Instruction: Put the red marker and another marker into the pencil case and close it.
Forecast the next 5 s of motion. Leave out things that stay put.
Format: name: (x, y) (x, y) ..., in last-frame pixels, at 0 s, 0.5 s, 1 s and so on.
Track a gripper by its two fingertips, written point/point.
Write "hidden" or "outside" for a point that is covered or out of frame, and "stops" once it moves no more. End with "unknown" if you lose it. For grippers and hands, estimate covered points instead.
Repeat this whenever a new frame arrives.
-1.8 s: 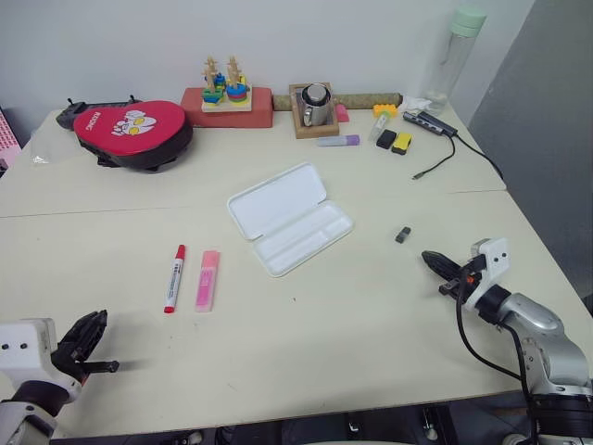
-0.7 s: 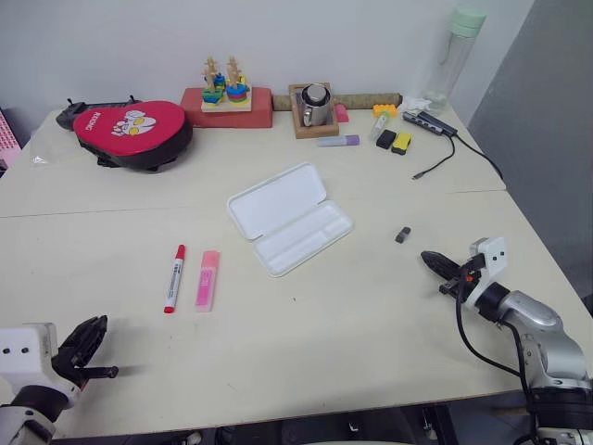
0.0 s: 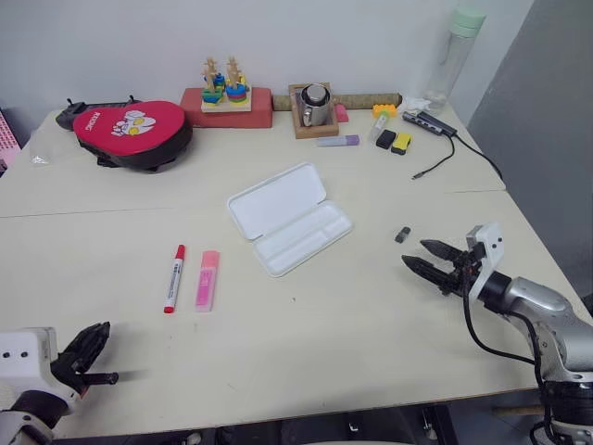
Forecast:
white plastic pencil case: (289, 219) (289, 219) (287, 219) (285, 219) (286, 220) (293, 216) (299, 223) (289, 243) (286, 255) (290, 259) (290, 259)
left gripper: (102, 324)/(109, 323) (113, 325)/(135, 324) (122, 306)/(149, 312) (129, 297)/(157, 307) (133, 300)/(161, 311) (139, 300)/(167, 310) (144, 297)/(172, 307) (145, 292)/(172, 301) (146, 287)/(172, 296) (142, 280)/(169, 289) (138, 273)/(166, 279)
right gripper: (420, 241)/(401, 256) (375, 221)/(359, 253) (350, 225)/(346, 261) (332, 228)/(335, 265) (329, 232)/(334, 263) (329, 240)/(333, 256) (334, 255)/(336, 262) (327, 276)/(328, 284) (327, 288)/(331, 303) (334, 278)/(342, 306) (335, 257)/(344, 295)

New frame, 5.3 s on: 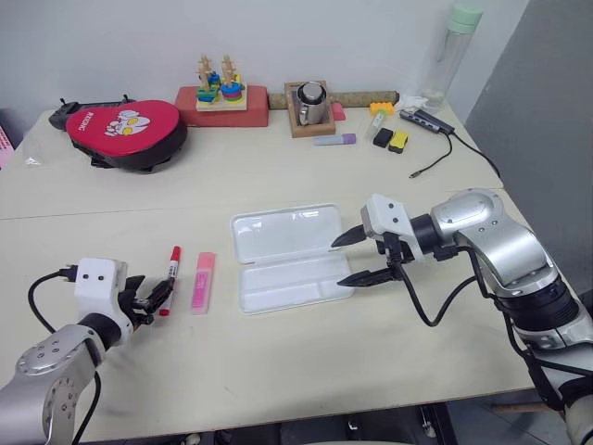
red and white marker: (170, 282) (160, 282) (154, 277) (161, 260) (241, 276) (266, 271) (292, 266) (297, 265) stops
left gripper: (145, 276)/(173, 279) (155, 279)/(174, 280) (152, 275)/(164, 276) (156, 260)/(168, 267) (236, 271)/(243, 284) (265, 261)/(270, 276) (294, 251)/(297, 268) (262, 240)/(278, 262) (197, 227)/(234, 251) (151, 262)/(203, 267) (168, 260)/(219, 261)
right gripper: (331, 246)/(336, 283) (329, 240)/(334, 279) (331, 238)/(335, 277) (340, 238)/(344, 276) (346, 240)/(349, 277) (351, 244)/(354, 282) (356, 249)/(360, 286) (357, 249)/(360, 287) (356, 248)/(359, 286) stops

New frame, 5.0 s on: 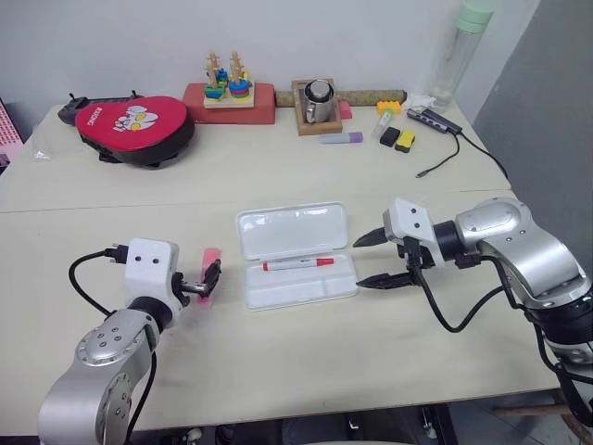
pink highlighter: (208, 279) (208, 279) (208, 279) (214, 279) (249, 276) (277, 282) (286, 286) (290, 289) stops
left gripper: (168, 260)/(219, 261) (189, 271)/(231, 272) (195, 274)/(223, 275) (207, 273)/(225, 278) (249, 267)/(260, 284) (279, 272)/(285, 292) (288, 276)/(292, 296) (291, 271)/(297, 300) (279, 253)/(291, 299) (247, 236)/(265, 284) (241, 226)/(266, 271)
right gripper: (352, 246)/(356, 284) (353, 245)/(356, 284) (352, 245)/(356, 283) (353, 245)/(356, 282) (356, 243)/(359, 281) (359, 242)/(361, 279) (361, 240)/(363, 277) (361, 240)/(363, 277) (365, 236)/(365, 273) (385, 217)/(374, 253) (408, 215)/(390, 242)

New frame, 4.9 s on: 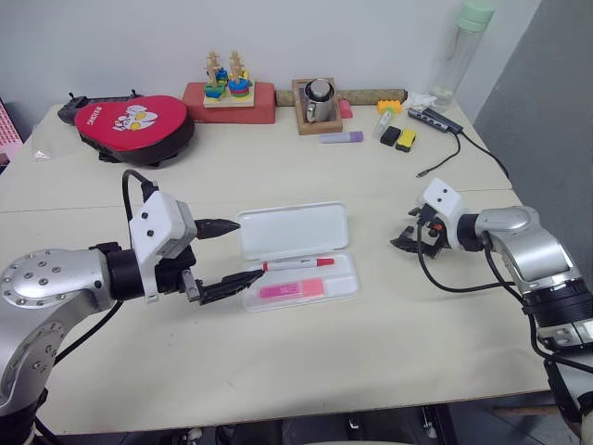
small dark gray eraser: (405, 233) (405, 233) (405, 233) (407, 232) (390, 243) (354, 272) (344, 279) (340, 285) stops
left gripper: (241, 225)/(265, 272) (244, 227)/(269, 271) (244, 229)/(268, 273) (243, 230)/(268, 273) (243, 231)/(267, 274) (238, 225)/(263, 268) (233, 226)/(258, 268) (232, 224)/(256, 267) (232, 226)/(256, 268) (229, 226)/(253, 267) (227, 226)/(251, 267)
right gripper: (408, 213)/(389, 241) (410, 222)/(391, 245) (410, 222)/(389, 244) (410, 226)/(399, 238) (388, 236)/(384, 251) (352, 262)/(349, 282) (341, 270)/(339, 289) (337, 269)/(336, 297) (337, 247)/(336, 287) (342, 259)/(342, 275) (346, 276)/(346, 287)

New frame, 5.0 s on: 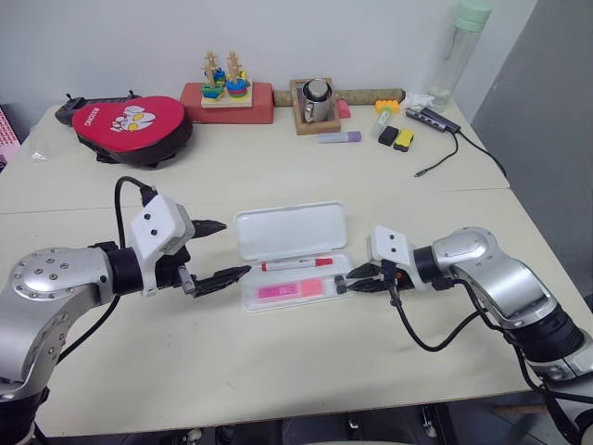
left gripper: (227, 226)/(251, 267) (226, 226)/(251, 266) (225, 226)/(250, 266) (224, 228)/(248, 269) (224, 227)/(248, 268) (224, 229)/(248, 269) (211, 209)/(240, 247) (183, 197)/(213, 221) (195, 196)/(214, 211) (228, 205)/(237, 216) (258, 218)/(258, 225)
right gripper: (346, 276)/(346, 287) (338, 279)/(338, 286) (332, 281)/(333, 285) (334, 273)/(335, 277) (331, 276)/(331, 280) (345, 278)/(346, 282) (349, 262)/(350, 266) (349, 250)/(349, 253) (348, 243)/(348, 247) stops

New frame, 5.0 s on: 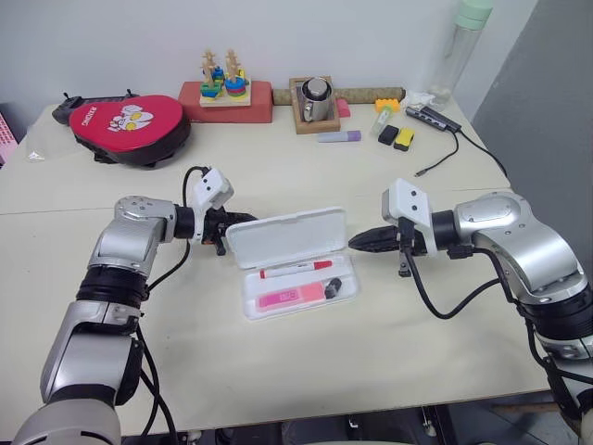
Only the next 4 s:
white plastic pencil case: (294, 262) (296, 278) (306, 289) (314, 294) (321, 299) (323, 302) (325, 305) stops
red and white marker: (296, 270) (298, 284) (305, 286) (311, 290) (318, 295) hidden hidden hidden hidden
pink highlighter: (291, 297) (295, 304) (304, 307) (315, 313) (326, 319) (328, 320) hidden hidden hidden
small dark gray eraser: (333, 288) (336, 290) (344, 291) (351, 290) (357, 289) (359, 288) hidden hidden hidden
left gripper: (258, 218)/(258, 225) (273, 237)/(274, 244) (287, 251)/(291, 260) (301, 252)/(304, 261) (314, 253)/(318, 263) (325, 262)/(329, 272) (333, 283)/(334, 292) (310, 275)/(312, 280) (270, 249)/(272, 253)
right gripper: (348, 242)/(348, 246) (348, 242)/(348, 246) (351, 244)/(351, 247) (362, 252)/(362, 255) (373, 260)/(373, 264) (375, 262)/(376, 266) (376, 262)/(377, 265) (375, 260)/(375, 263) (373, 257)/(374, 261)

